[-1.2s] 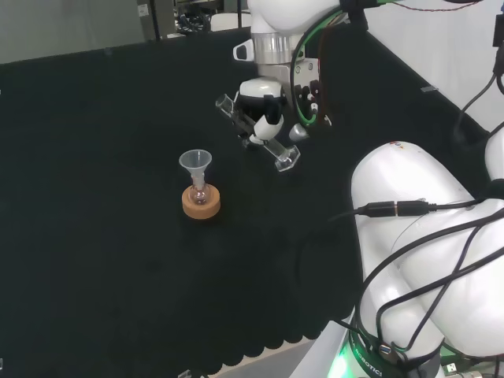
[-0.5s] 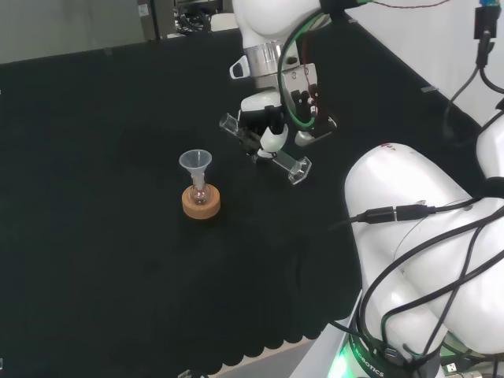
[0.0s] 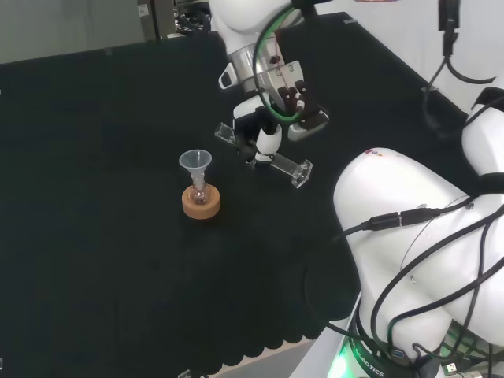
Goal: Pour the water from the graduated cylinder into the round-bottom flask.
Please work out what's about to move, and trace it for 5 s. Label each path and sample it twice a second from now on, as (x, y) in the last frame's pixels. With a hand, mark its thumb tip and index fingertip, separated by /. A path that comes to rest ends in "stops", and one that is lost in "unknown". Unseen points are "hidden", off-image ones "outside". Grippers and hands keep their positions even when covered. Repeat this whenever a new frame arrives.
clear glass graduated cylinder: (264, 154) (266, 157) (266, 159) (261, 160) (258, 158) (257, 156) (257, 157) (256, 157) (254, 156) stops
white robot hand: (255, 165)/(240, 147) (258, 167)/(241, 151) (259, 169)/(240, 154) (254, 171)/(235, 157) (253, 169)/(233, 157) stops

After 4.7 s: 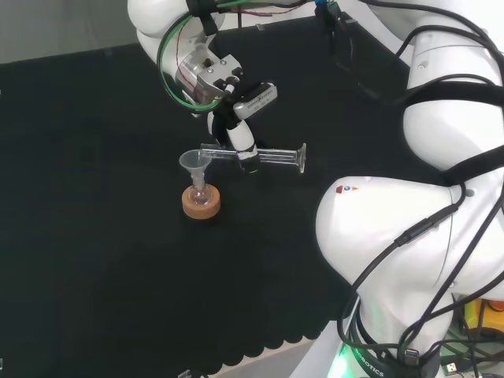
white robot hand: (250, 169)/(229, 156) (252, 169)/(230, 156) (254, 168)/(232, 156) (254, 167)/(232, 155) (254, 166)/(232, 154) (254, 166)/(232, 154) (254, 165)/(232, 154) (254, 166)/(232, 154) (247, 168)/(226, 155) (247, 167)/(225, 154) (253, 161)/(234, 146)

